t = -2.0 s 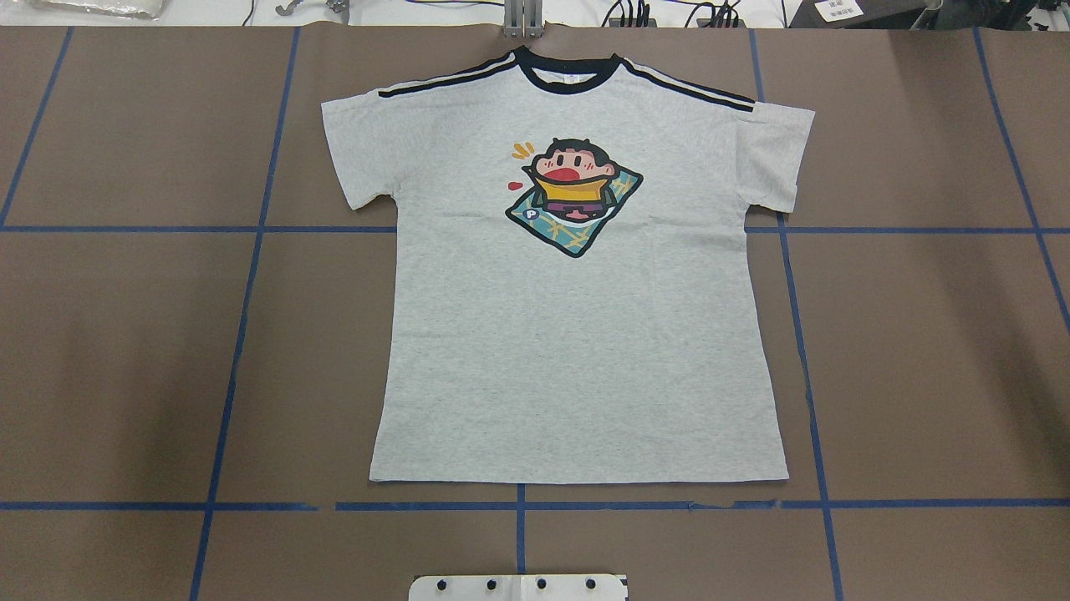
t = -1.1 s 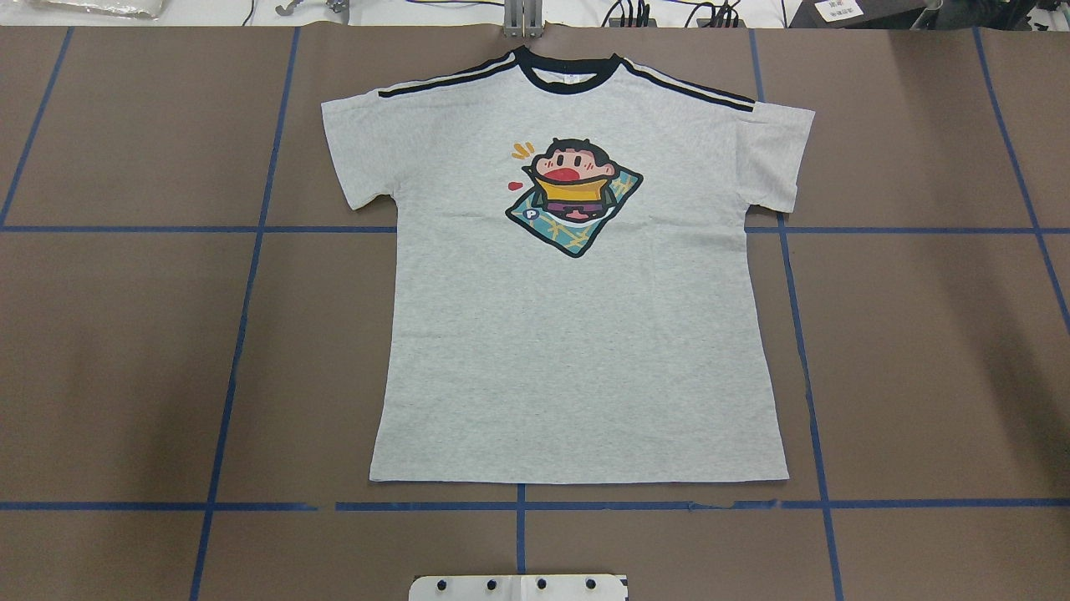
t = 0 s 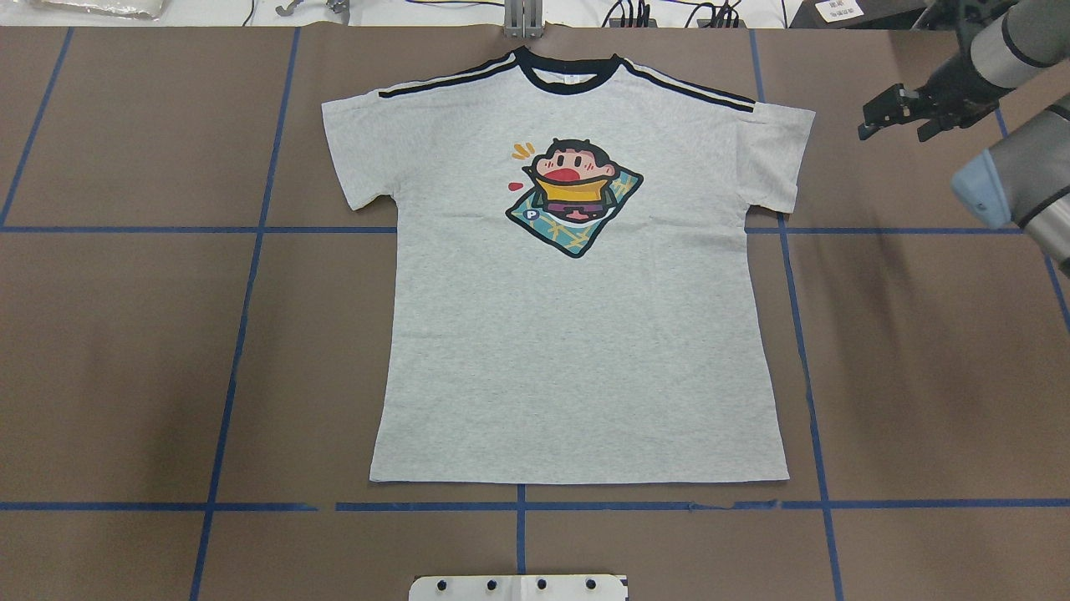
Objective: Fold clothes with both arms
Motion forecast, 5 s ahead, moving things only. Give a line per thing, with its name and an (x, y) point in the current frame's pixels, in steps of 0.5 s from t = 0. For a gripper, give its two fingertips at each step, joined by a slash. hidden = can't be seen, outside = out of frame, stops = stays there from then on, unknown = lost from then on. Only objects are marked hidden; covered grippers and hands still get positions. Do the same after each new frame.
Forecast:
robot's right gripper: (862, 138)/(917, 138) (803, 114)/(857, 117) (796, 112)/(847, 117) (791, 104)/(842, 108) (786, 120)/(833, 125) (797, 125)/(825, 129) (813, 111)/(813, 111) (803, 97)/(803, 97) (738, 114)/(738, 114) (645, 110)/(645, 110) (613, 108)/(613, 108)

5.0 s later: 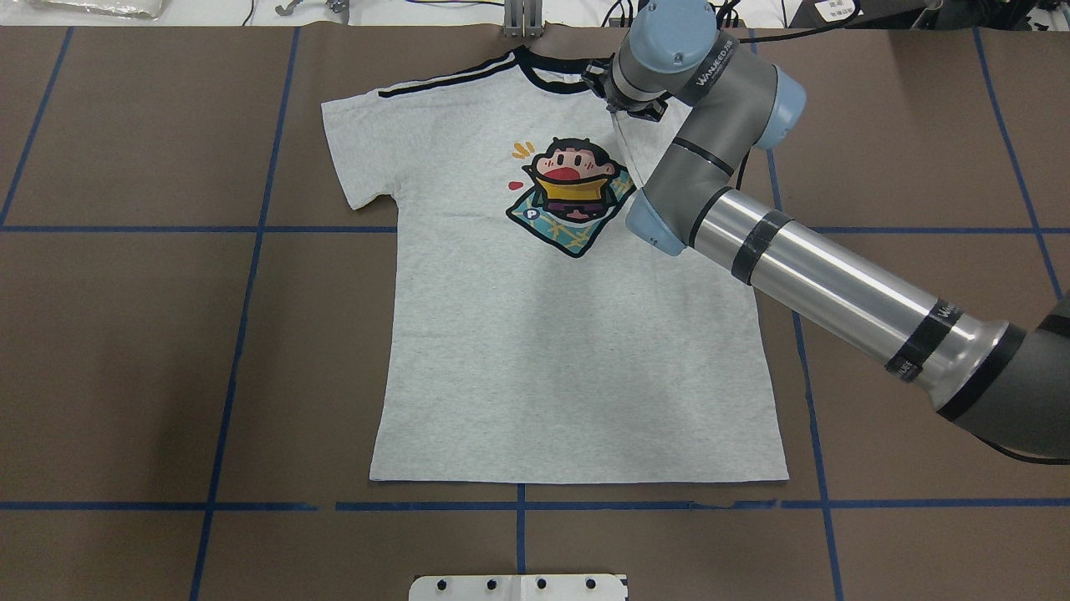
robot's left gripper: outside outside outside outside (56, 129)/(113, 129) (194, 137)/(246, 127) (286, 130)/(330, 114) (321, 127)/(357, 111) (317, 124)/(349, 111) (323, 129)/(353, 116) (340, 122)/(347, 119)
robot's right gripper: (613, 108)/(613, 108) (614, 111)/(614, 111) (609, 104)/(626, 116) (604, 86)/(652, 119) (668, 104)/(720, 135) (726, 127)/(779, 157) (742, 137)/(796, 166) (747, 141)/(801, 170) stops

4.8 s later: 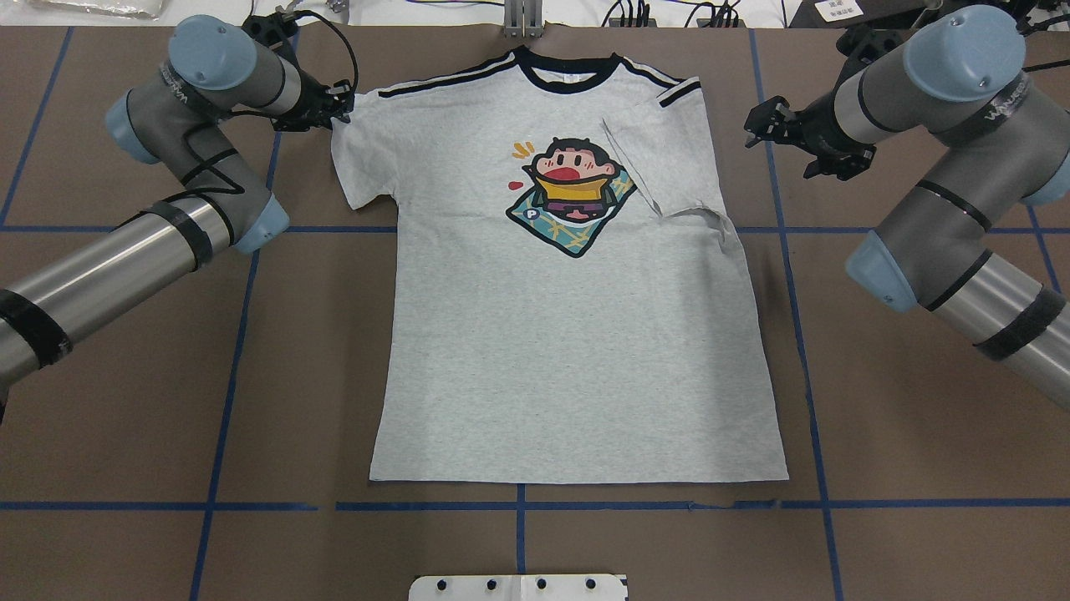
robot's left gripper: (332, 126)/(349, 119) (360, 106)/(361, 106) (421, 116)/(422, 115) (457, 118)/(458, 117) (466, 109)/(466, 109) (486, 114)/(487, 114) (494, 114)/(495, 113) (504, 118)/(517, 109) (516, 128)/(550, 105) (527, 139)/(563, 116) (497, 166)/(536, 147)
robot's right gripper: (750, 144)/(804, 171) (751, 145)/(805, 172) (752, 145)/(805, 172) (756, 144)/(809, 171) (756, 144)/(809, 171) (752, 141)/(805, 168) (751, 140)/(805, 168) (751, 139)/(804, 168) (753, 139)/(806, 167) (764, 142)/(818, 171) (780, 182)/(833, 217)

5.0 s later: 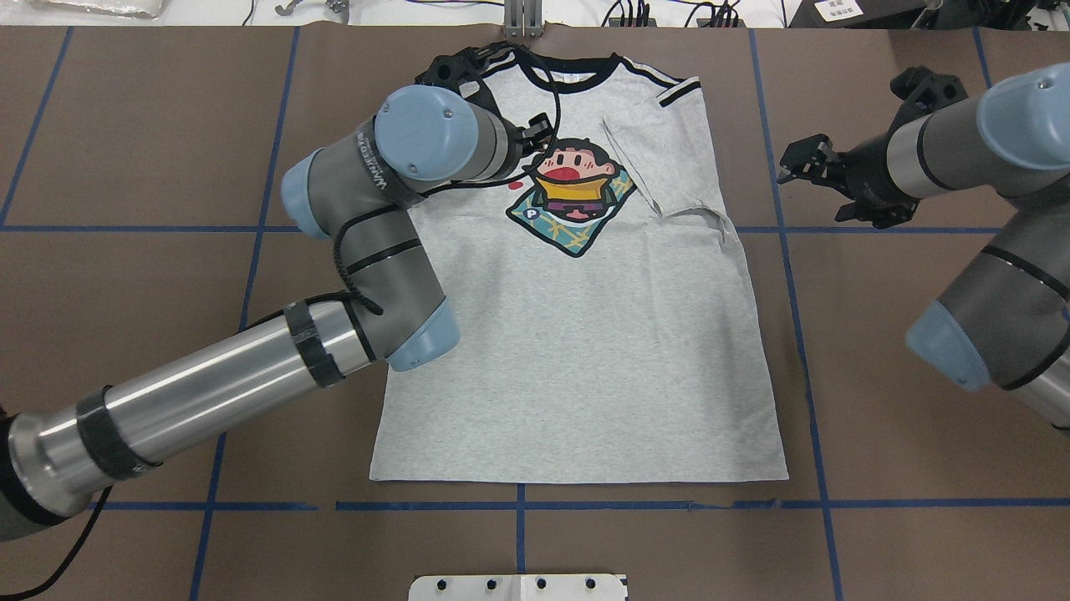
robot's left gripper: (498, 166)/(538, 146) (434, 195)/(478, 181) (406, 213)/(452, 199) (402, 216)/(447, 203) (400, 218)/(445, 206) (398, 219)/(442, 206) (395, 220)/(441, 207) (391, 222)/(437, 209) (392, 237)/(438, 224) (387, 334)/(433, 317) (368, 438)/(415, 415)
robot's right gripper: (781, 181)/(834, 215) (753, 266)/(805, 305) (734, 373)/(786, 415) (764, 419)/(811, 461) (765, 437)/(810, 477) (764, 449)/(808, 487) (757, 460)/(796, 494) (764, 468)/(781, 483) (767, 479)/(767, 479) stops

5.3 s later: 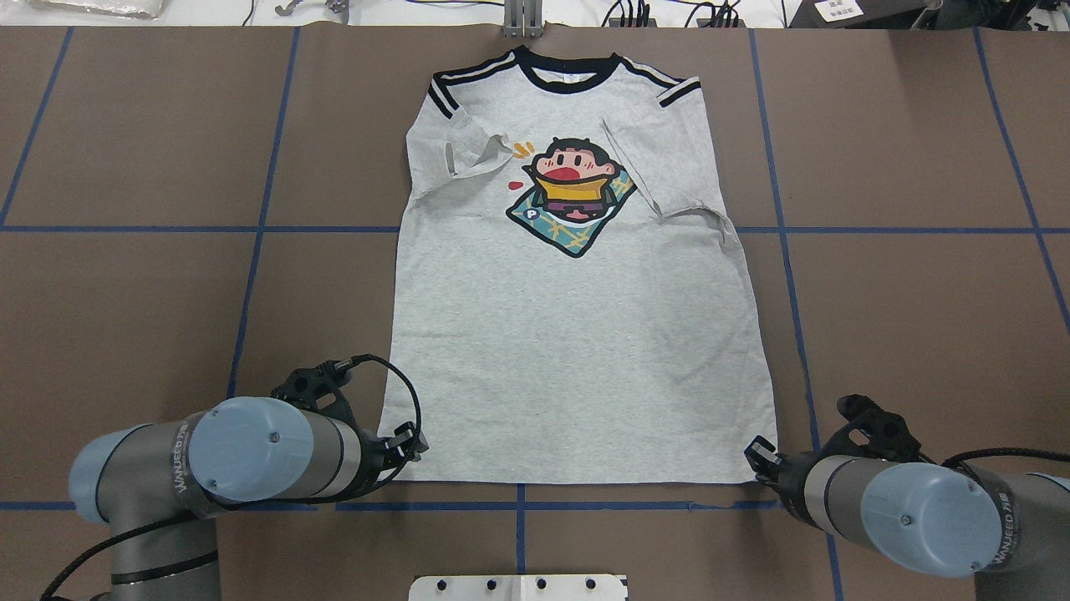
grey cartoon T-shirt: (575, 279) (575, 279) (575, 279) (574, 279) (574, 279) (556, 293) (539, 317) (530, 337) (529, 344) (530, 333) (527, 288)
robot's left gripper: (370, 476)/(416, 451) (370, 488)/(414, 465) (369, 485)/(408, 464) (366, 484)/(402, 466) (384, 470)/(386, 469) (355, 483)/(357, 482) (328, 526)/(330, 525) (331, 549)/(333, 548) (332, 548)/(334, 546) (347, 482)/(349, 481) (343, 319)/(345, 318)
robot's right gripper: (763, 474)/(763, 475) (763, 474)/(764, 474) (763, 473)/(763, 474) (762, 473)/(762, 473) (761, 473)/(761, 473) (736, 472)/(737, 472) (712, 497)/(713, 498) (715, 545)/(715, 545) (717, 571)/(717, 571) (714, 492)/(715, 493) (716, 377)/(716, 377)

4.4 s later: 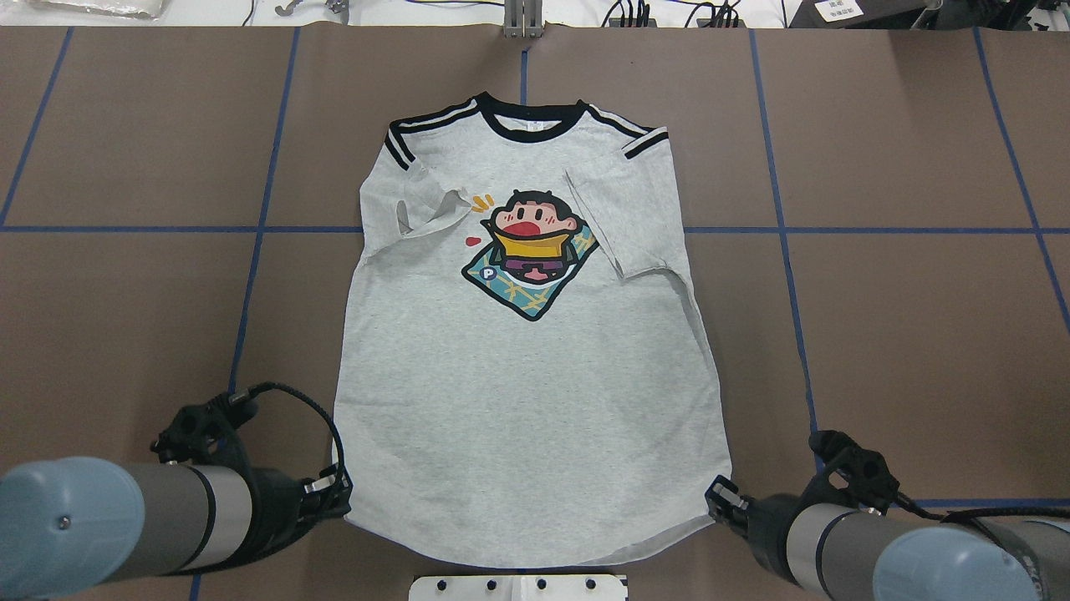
grey cartoon T-shirt: (530, 341) (528, 296) (526, 251) (525, 231) (522, 222) stops
robot's left gripper: (344, 503)/(345, 502) (345, 345)/(347, 344) (331, 209)/(333, 208) (339, 158)/(341, 157) (360, 134)/(362, 133) (357, 133)/(358, 132) (351, 137)/(355, 135) (344, 141)/(357, 134) (338, 143)/(355, 133) (331, 117)/(352, 105) (309, 119)/(334, 103)
robot's right gripper: (715, 512)/(715, 512) (714, 398)/(715, 399) (716, 265)/(716, 265) (706, 191)/(706, 191) (676, 157)/(677, 157) (679, 156)/(679, 156) (685, 158)/(685, 158) (692, 151)/(692, 151) (686, 118)/(711, 137) (663, 125)/(696, 153) (650, 210)/(684, 248)

